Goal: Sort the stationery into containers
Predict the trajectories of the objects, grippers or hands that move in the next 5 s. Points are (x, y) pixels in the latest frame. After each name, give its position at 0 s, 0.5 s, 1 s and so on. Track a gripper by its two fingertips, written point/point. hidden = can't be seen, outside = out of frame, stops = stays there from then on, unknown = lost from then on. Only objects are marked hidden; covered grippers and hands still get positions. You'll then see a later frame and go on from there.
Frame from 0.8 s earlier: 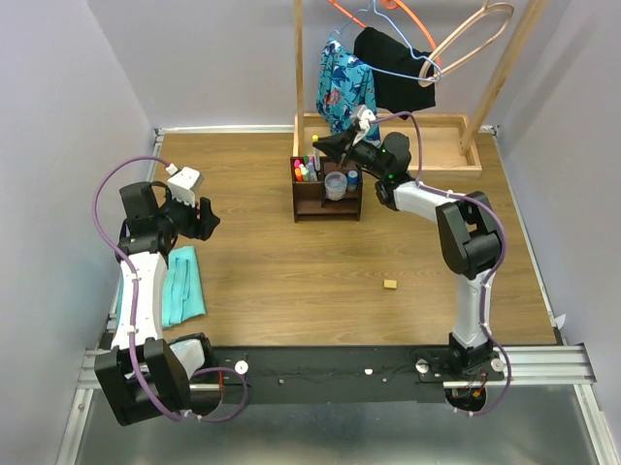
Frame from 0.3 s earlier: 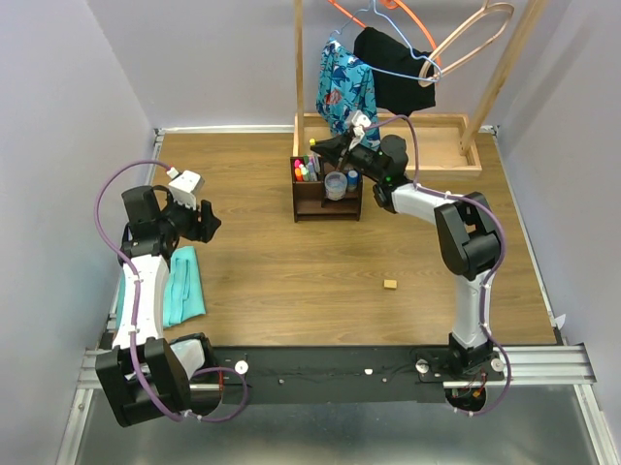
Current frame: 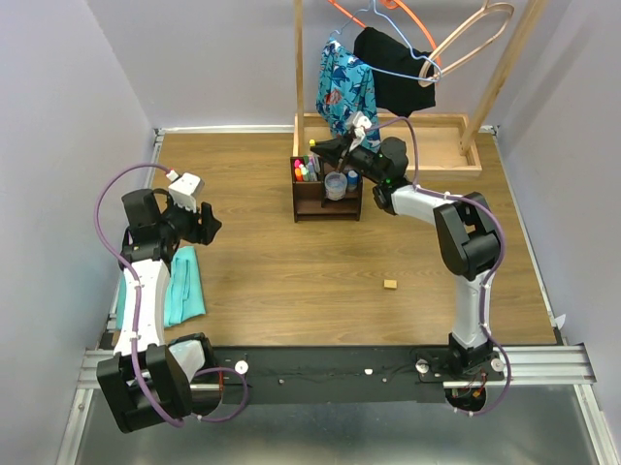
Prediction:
yellow-capped marker: (315, 158) (315, 167) (315, 173) stops
small tan eraser: (390, 284) (390, 284) (390, 284) (390, 284) (390, 284) (390, 284) (390, 284) hidden hidden (384, 264) (370, 240)
robot's left gripper: (202, 214)/(220, 222) (203, 216)/(221, 223) (202, 215)/(221, 222) (202, 214)/(221, 221) (199, 206)/(220, 215) (204, 204)/(225, 215) (204, 207)/(226, 218) (205, 211)/(227, 222) (206, 213)/(228, 224) (206, 216)/(228, 227) (220, 220)/(240, 234)
robot's right gripper: (313, 147)/(313, 147) (314, 157)/(314, 157) (311, 167)/(311, 167) (314, 173)/(315, 171) (336, 171)/(343, 159) (397, 287)/(398, 269) (399, 295)/(399, 278) (396, 293)/(395, 280) (394, 289)/(394, 279) (392, 282)/(393, 278) (373, 244)/(375, 242)

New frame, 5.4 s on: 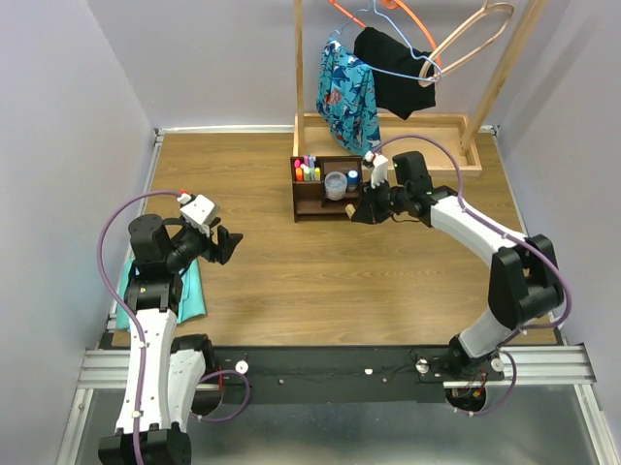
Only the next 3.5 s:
robot's right gripper: (352, 218)/(354, 217) (349, 217)/(351, 216) (352, 214)/(354, 214) (349, 207)/(351, 207) (343, 208)/(354, 206) (360, 216)/(379, 212) (402, 225)/(436, 223) (416, 224)/(451, 224)

